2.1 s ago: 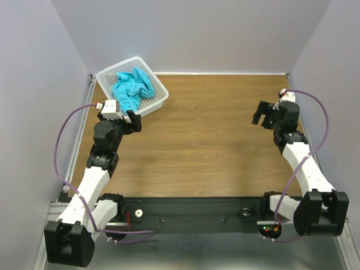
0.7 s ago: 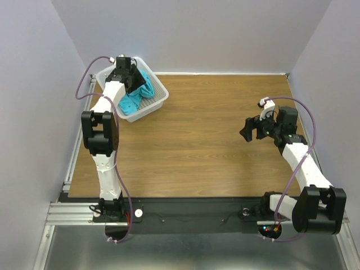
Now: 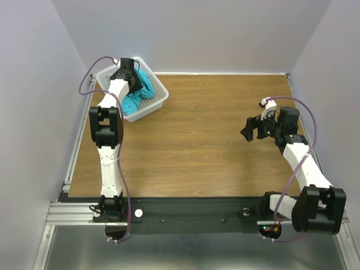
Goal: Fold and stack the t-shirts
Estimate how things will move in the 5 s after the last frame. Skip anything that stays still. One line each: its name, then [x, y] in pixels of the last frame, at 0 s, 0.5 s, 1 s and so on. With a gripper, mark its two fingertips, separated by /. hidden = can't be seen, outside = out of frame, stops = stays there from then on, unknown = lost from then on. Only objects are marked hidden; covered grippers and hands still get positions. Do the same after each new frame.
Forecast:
turquoise t-shirt: [133, 89] [133, 88] [138, 81] [154, 68] [178, 90] [197, 119] [195, 159] [201, 144] [210, 128] stops
left gripper: [138, 80]/[141, 88] [137, 77]/[139, 80] [138, 53]/[139, 55] [150, 20]/[150, 23] [172, 23]/[172, 26] [192, 43]/[192, 46] [204, 105]/[204, 107] [219, 75]/[219, 77] [219, 66]/[222, 74] [205, 86]/[213, 101] [176, 103]/[185, 110]
right gripper: [241, 132]/[249, 141] [242, 132]/[250, 141] [242, 132]/[250, 141] [243, 132]/[251, 141] [246, 130]/[254, 140] [248, 129]/[256, 139] [249, 129]/[257, 138] [250, 129]/[258, 138] [251, 129]/[258, 138] [251, 129]/[259, 139] [245, 135]/[255, 145]

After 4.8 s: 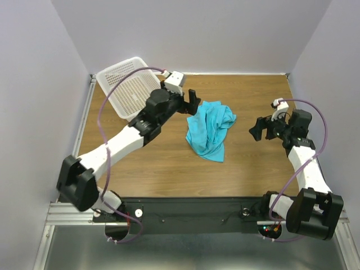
turquoise t-shirt: [210, 129] [210, 129] [210, 129] [210, 129] [210, 129] [219, 130] [221, 131] stops
left gripper: [192, 90]/[200, 100] [166, 111]/[174, 117] [161, 118]/[168, 123] [160, 119]/[170, 126] [174, 117]/[187, 128] [199, 101]/[212, 117] [204, 102]/[215, 119] [195, 106]/[207, 121] [179, 116]/[193, 129] [175, 117]/[189, 130] [174, 118]/[188, 130]
right gripper: [249, 131]/[258, 141] [241, 134]/[252, 142] [234, 123]/[244, 126] [228, 122]/[238, 122] [228, 119]/[232, 120] [237, 114]/[239, 115] [242, 106]/[245, 121] [232, 116]/[239, 124] [219, 121]/[228, 122] [220, 120]/[227, 120] [220, 120]/[225, 120]

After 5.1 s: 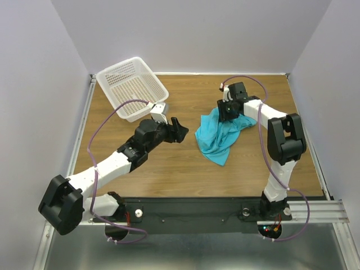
turquoise t-shirt: [222, 131] [222, 130] [223, 132] [228, 134] [231, 136] [232, 137] [228, 140] [223, 146] [227, 150] stops
left gripper: [174, 118]/[188, 130] [174, 118]/[188, 130] [187, 117]/[198, 132] [205, 108]/[213, 124] [219, 104]/[226, 121] [221, 125]/[222, 128] [188, 125]/[187, 127] [179, 140]/[182, 147] [185, 114]/[195, 131] [216, 104]/[218, 123] [223, 113]/[221, 128]
right gripper: [220, 120]/[224, 120] [231, 111]/[233, 113] [251, 117]/[253, 119] [259, 121]/[260, 124] [262, 121]/[263, 124] [264, 121]/[265, 124] [268, 120]/[268, 123] [259, 133]/[261, 139] [255, 135]/[261, 152] [254, 141]/[261, 143] [257, 138]/[264, 139]

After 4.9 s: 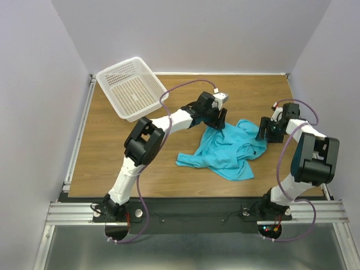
turquoise t-shirt: [227, 150] [226, 147] [213, 127] [211, 140] [210, 146] [210, 142] [211, 136] [213, 130] [212, 118] [212, 124] [214, 139]
left gripper: [226, 110]/[223, 128] [213, 126]/[211, 129] [193, 118]/[192, 120] [173, 141]/[180, 152] [175, 127]/[183, 144] [181, 111]/[187, 127] [180, 111]/[183, 121] [180, 112]/[179, 115] [164, 102]/[163, 105] [164, 106]/[164, 109] [178, 120]/[177, 123]
right gripper: [256, 139]/[264, 140] [260, 136]/[263, 137] [256, 111]/[258, 113] [258, 136]/[260, 138] [259, 147]/[262, 149] [261, 140]/[263, 142] [265, 126]/[267, 128] [268, 113]/[270, 115] [273, 94]/[274, 96] [270, 96]/[271, 99] [262, 114]/[263, 116]

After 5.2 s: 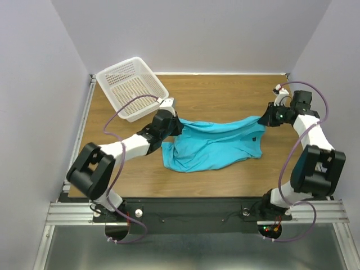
turquoise t-shirt: [215, 145] [219, 129] [219, 126] [219, 125] [219, 125] [219, 125] [219, 124] [217, 123] [216, 121] [216, 123] [215, 126]
left gripper: [183, 125]/[182, 128] [195, 109]/[193, 112] [187, 112]/[188, 122] [174, 120]/[178, 138] [177, 122]/[179, 138] [176, 128]/[177, 136] [173, 127]/[172, 130] [170, 124]/[170, 126] [170, 124]/[170, 126] [171, 128]/[171, 130] [173, 134]/[172, 136]
right gripper: [258, 121]/[259, 123] [260, 106]/[261, 108] [257, 120]/[262, 123] [253, 141]/[262, 145] [253, 141]/[261, 143] [252, 143]/[261, 145] [251, 142]/[260, 143] [253, 138]/[258, 139] [263, 121]/[265, 123] [261, 117]/[265, 118] [248, 127]/[257, 127]

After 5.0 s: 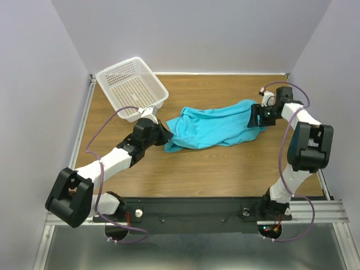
right gripper: [248, 127]/[257, 127] [245, 134]/[255, 135] [244, 141]/[252, 142] [249, 137]/[253, 138] [257, 132]/[259, 133] [264, 124]/[266, 127] [257, 123]/[262, 125] [247, 133]/[256, 132] [250, 139]/[256, 139] [254, 145]/[257, 146] [265, 132]/[267, 134]

